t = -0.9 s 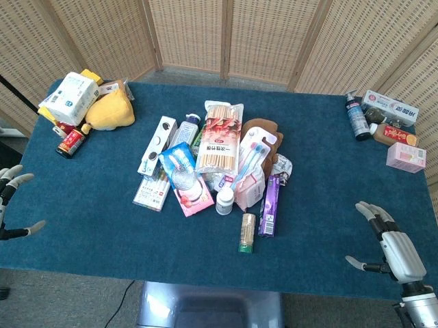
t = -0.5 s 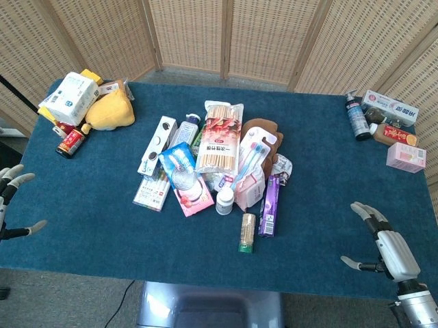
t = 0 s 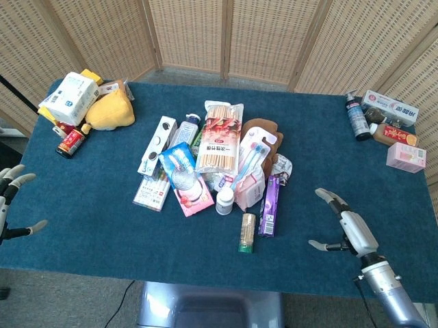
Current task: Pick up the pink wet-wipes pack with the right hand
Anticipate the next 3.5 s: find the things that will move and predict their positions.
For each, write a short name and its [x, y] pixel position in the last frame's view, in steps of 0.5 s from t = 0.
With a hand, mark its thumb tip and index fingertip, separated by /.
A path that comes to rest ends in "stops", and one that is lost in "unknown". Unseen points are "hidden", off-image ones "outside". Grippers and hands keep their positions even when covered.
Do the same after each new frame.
pink wet-wipes pack: [249, 188] [249, 188] [249, 188] [249, 188] [249, 188] [249, 189] [254, 201] [259, 197]
toothbrush blister pack: [250, 158] [250, 158] [250, 158] [250, 158] [249, 157] [248, 157] [257, 175] [259, 178]
left robot hand: [47, 221]/[36, 176] [49, 221]/[38, 176] [43, 220]/[31, 174] stops
right robot hand: [309, 241]/[315, 191] [286, 226]/[292, 177] [267, 217]/[273, 169] [252, 210]/[259, 162] [244, 205]/[252, 158] [241, 205]/[253, 157] [242, 200]/[261, 177] [244, 195]/[260, 175]

